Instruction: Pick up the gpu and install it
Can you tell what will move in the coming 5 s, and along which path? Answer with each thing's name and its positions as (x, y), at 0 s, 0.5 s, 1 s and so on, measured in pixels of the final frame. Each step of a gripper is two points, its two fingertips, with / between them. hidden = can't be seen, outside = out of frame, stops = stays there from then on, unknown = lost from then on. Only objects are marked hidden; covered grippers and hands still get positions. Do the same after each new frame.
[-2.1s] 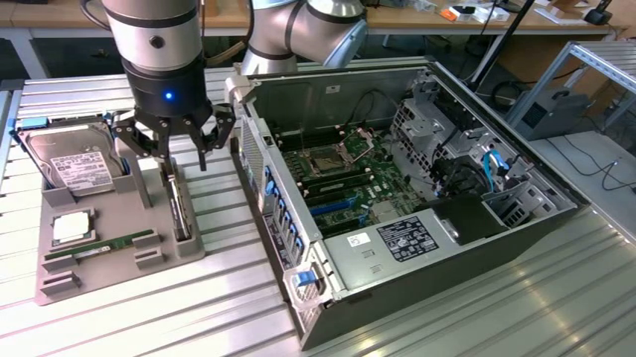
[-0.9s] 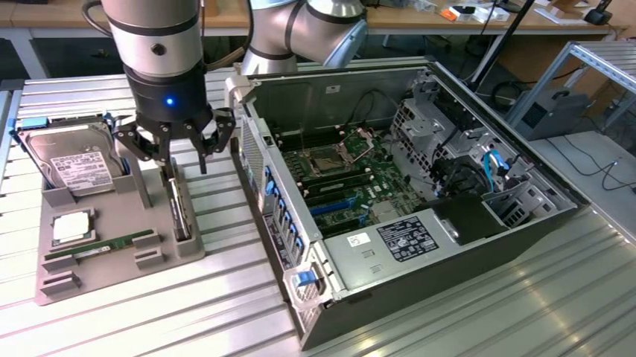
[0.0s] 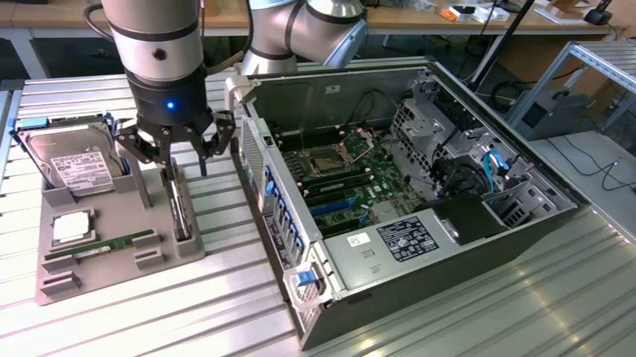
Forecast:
gripper: (202, 171)/(173, 175) (202, 172)/(173, 176) (202, 173)/(173, 177) (202, 175)/(174, 178) (202, 176)/(174, 179) (202, 177)/(174, 181) (199, 179)/(171, 183) (193, 183)/(164, 187) (190, 187)/(161, 191) stops

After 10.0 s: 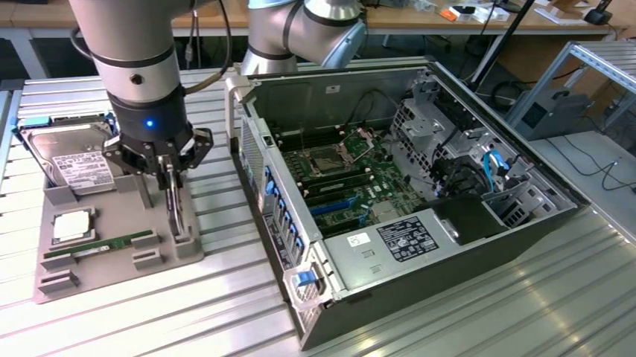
graphics card: (174, 196) (173, 194) (173, 192) (173, 190) (172, 187) (171, 185) (170, 183) (170, 181) (169, 178) stops
gripper: (178, 183)/(165, 184) (178, 180)/(164, 181) (177, 177)/(164, 179) (177, 175)/(163, 176) (176, 173)/(163, 174) (176, 170)/(162, 172) (175, 168)/(162, 170) (175, 166)/(161, 167) (174, 164)/(160, 165) (174, 161)/(160, 163) (173, 159)/(159, 160)

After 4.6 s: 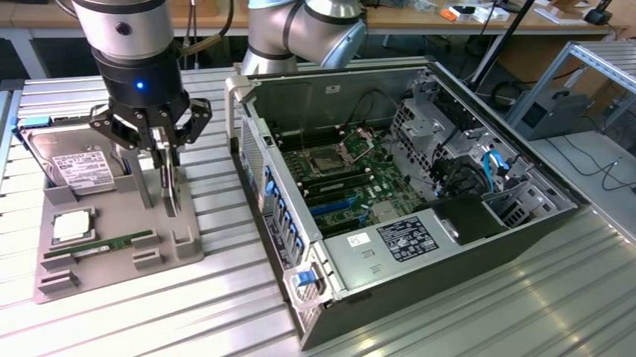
graphics card: (168, 176) (167, 173) (167, 171) (166, 168) (166, 166) (165, 164) (164, 161) (164, 157) (163, 153) (162, 149) (161, 146)
gripper: (174, 161)/(160, 162) (173, 158)/(159, 159) (173, 155)/(158, 157) (172, 153)/(158, 154) (172, 151)/(157, 152) (171, 147)/(156, 149) (170, 144)/(156, 146) (170, 142)/(155, 143) (169, 138)/(154, 139) (168, 132)/(152, 134) (167, 128)/(151, 129)

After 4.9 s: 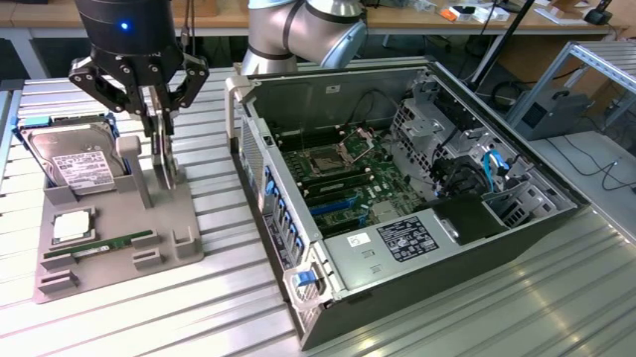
graphics card: (161, 147) (160, 142) (159, 138) (158, 132) (157, 128) (156, 124) (155, 120) (153, 116) (152, 111) (151, 106) (150, 102)
gripper: (167, 129)/(152, 130) (166, 124)/(150, 125) (166, 120)/(149, 121) (164, 114)/(148, 115) (163, 108)/(146, 109) (162, 104)/(145, 105) (162, 101)/(145, 102) (161, 96)/(143, 97) (160, 91)/(142, 92) (159, 87)/(141, 88) (158, 84)/(140, 85)

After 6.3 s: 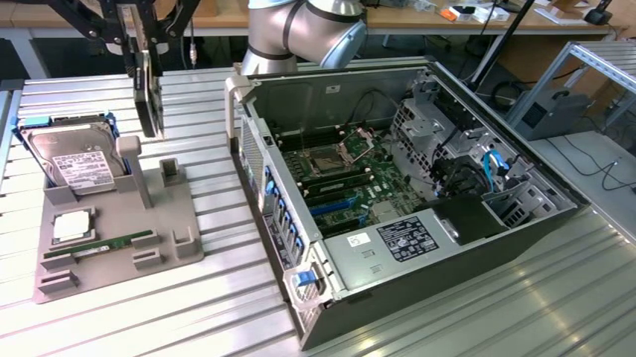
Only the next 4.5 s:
graphics card: (148, 90) (147, 86) (148, 82) (151, 78) (161, 78) (171, 79) (182, 80) (193, 81) (201, 82) (205, 82)
gripper: (155, 69)/(136, 70) (154, 64)/(135, 65) (153, 58)/(134, 58) (157, 55)/(138, 55) (170, 56)/(151, 56) (178, 58)/(159, 58) (189, 60)/(171, 60) (198, 62)/(180, 61) (208, 63)/(190, 62) (214, 64)/(196, 63)

